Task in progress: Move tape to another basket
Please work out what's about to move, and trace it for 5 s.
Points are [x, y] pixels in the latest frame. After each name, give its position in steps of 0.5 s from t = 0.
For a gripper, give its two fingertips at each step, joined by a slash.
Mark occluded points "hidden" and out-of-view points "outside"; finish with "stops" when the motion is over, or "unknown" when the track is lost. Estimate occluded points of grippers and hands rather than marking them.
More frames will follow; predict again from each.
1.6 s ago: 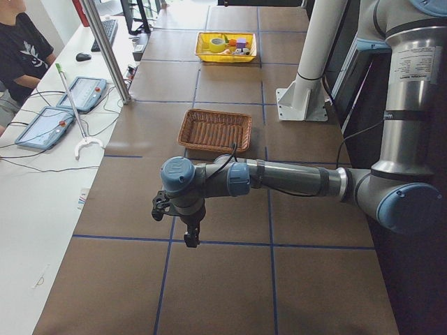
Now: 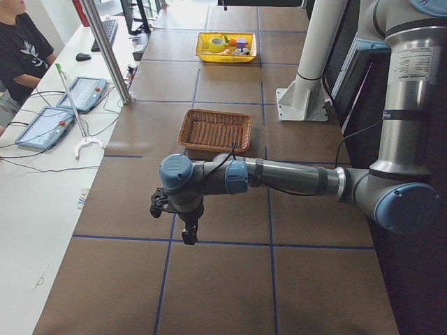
yellow tape roll: [217, 45] [217, 45] [217, 45] [217, 45] [217, 45] [217, 46] [216, 46] [216, 43] [215, 39] [219, 36] [227, 32]
robot's left gripper: [195, 240]/[200, 215] [195, 240]/[200, 215] [196, 241]/[201, 216] [196, 241]/[201, 216] [195, 240]/[201, 215] [195, 239]/[201, 214] [195, 239]/[201, 214] [190, 226]/[197, 202] [184, 176]/[192, 155] [193, 132]/[198, 113] [217, 88]/[218, 68]
robot's right gripper: [225, 12]/[223, 6] [222, 15]/[219, 10] [217, 24]/[212, 19] [215, 35]/[210, 30] [216, 41]/[211, 35] [215, 44]/[211, 38] [214, 44]/[213, 42] [210, 41]/[209, 40] [212, 37]/[212, 36] [220, 41]/[220, 41] [227, 44]/[227, 45]

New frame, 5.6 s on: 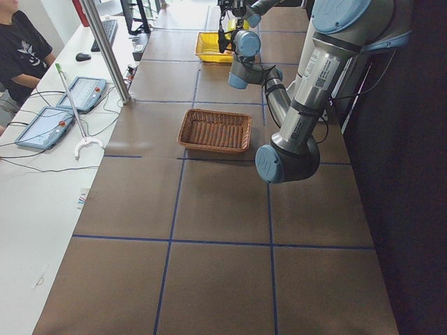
yellow tape roll: [237, 28] [245, 22] [250, 18] [252, 19] [253, 19] [254, 19] [254, 19] [252, 17] [239, 46] [228, 77] [219, 105]
robot's left gripper: [237, 48]/[237, 27] [245, 32]/[244, 11] [250, 24]/[249, 3] [251, 23]/[249, 2] [253, 23]/[252, 2] [254, 18]/[253, 5] [253, 12]/[253, 12] [251, 9]/[251, 9] [238, 31]/[238, 31] [226, 67]/[226, 67] [217, 97]/[217, 97]
robot's right gripper: [239, 37]/[239, 39] [248, 30]/[248, 33] [254, 30]/[254, 34] [256, 31]/[257, 34] [256, 32]/[257, 35] [256, 33]/[257, 36] [255, 26]/[258, 40] [254, 23]/[256, 39] [240, 23]/[242, 37] [221, 22]/[224, 31] [211, 23]/[215, 28]

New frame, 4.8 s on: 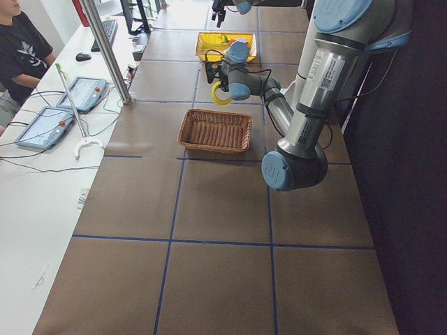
yellow tape roll: [222, 94] [215, 120] [214, 126] [213, 129] [213, 133] stops
robot's left gripper: [221, 85]/[220, 85] [212, 114]/[212, 113] [209, 124]/[209, 124] [210, 125]/[210, 125] [211, 126]/[211, 125] [212, 121]/[211, 115] [208, 122]/[209, 108] [187, 150]/[195, 134] [162, 206]/[176, 186] [162, 234]/[176, 211] [172, 233]/[183, 208]
robot's right gripper: [214, 22]/[218, 29] [210, 24]/[214, 28] [210, 26]/[214, 30] [210, 28]/[214, 32] [210, 30]/[214, 33] [210, 29]/[214, 32] [209, 24]/[212, 25] [220, 13]/[218, 9] [227, 3]/outside stops

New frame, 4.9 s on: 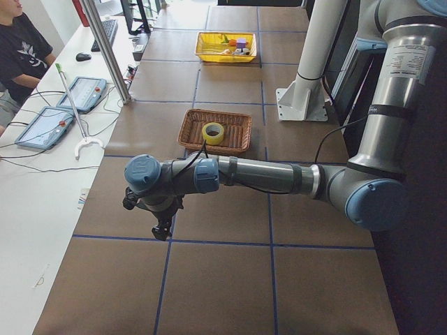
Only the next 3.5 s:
robot's left gripper: [170, 235]/[181, 210] [188, 228]/[196, 203] [189, 223]/[197, 198] [191, 223]/[199, 198] [198, 229]/[205, 204] [202, 236]/[207, 211] [202, 237]/[208, 212] [202, 242]/[208, 216]

